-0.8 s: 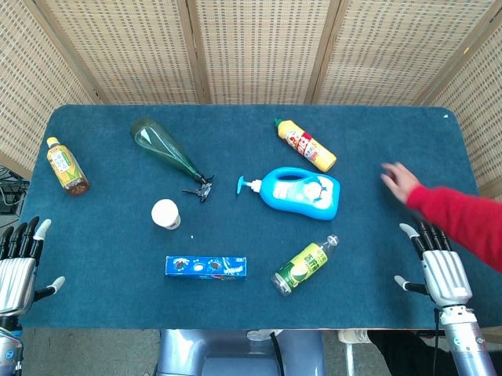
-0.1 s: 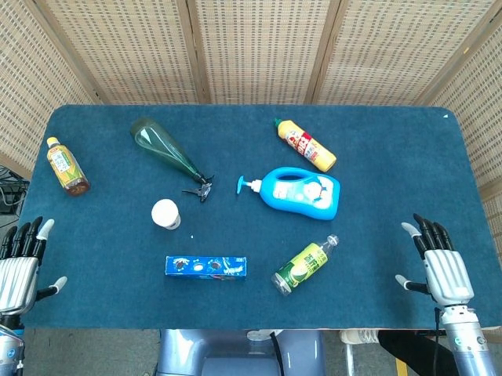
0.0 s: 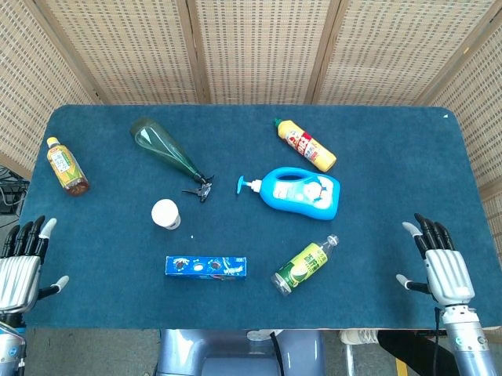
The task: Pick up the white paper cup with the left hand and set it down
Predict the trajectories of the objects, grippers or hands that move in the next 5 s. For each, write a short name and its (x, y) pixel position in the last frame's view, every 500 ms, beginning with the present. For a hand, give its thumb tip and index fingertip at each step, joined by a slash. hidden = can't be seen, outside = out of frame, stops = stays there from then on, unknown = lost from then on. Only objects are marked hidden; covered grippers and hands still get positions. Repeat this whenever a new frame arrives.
white paper cup: (166, 215) (166, 215) (166, 215) (166, 215) (166, 215) (166, 216) (170, 217) (162, 224) (156, 221) (156, 223) (157, 227)
left robot hand: (67, 277)/(55, 219) (89, 252)/(85, 197) (127, 240)/(130, 190) (161, 232)/(169, 187) (167, 234)/(175, 197) (165, 233)/(172, 197) (170, 228)/(172, 202) (160, 232)/(160, 212) (153, 231)/(152, 196) (157, 237)/(160, 202) (164, 242)/(168, 211)
right robot hand: (398, 276)/(403, 223) (397, 277)/(403, 225) (397, 277)/(404, 224) (398, 276)/(406, 223) (402, 273)/(412, 220) stops

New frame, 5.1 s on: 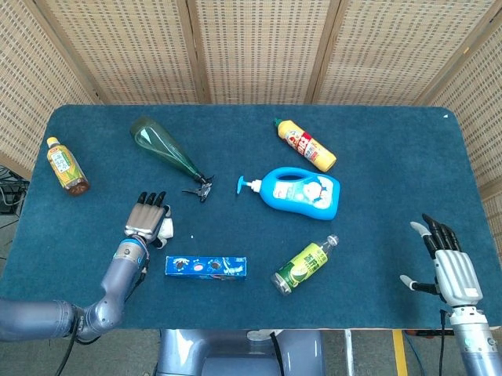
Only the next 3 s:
white paper cup: (157, 227) (155, 229) (164, 220) (170, 221) (173, 226) (160, 229) (158, 230)
left robot hand: (165, 242)/(169, 211) (162, 242)/(169, 214) (170, 232)/(173, 206) (176, 230)/(176, 206) (173, 234)/(172, 211) (159, 240)/(153, 200) (135, 239)/(125, 192)

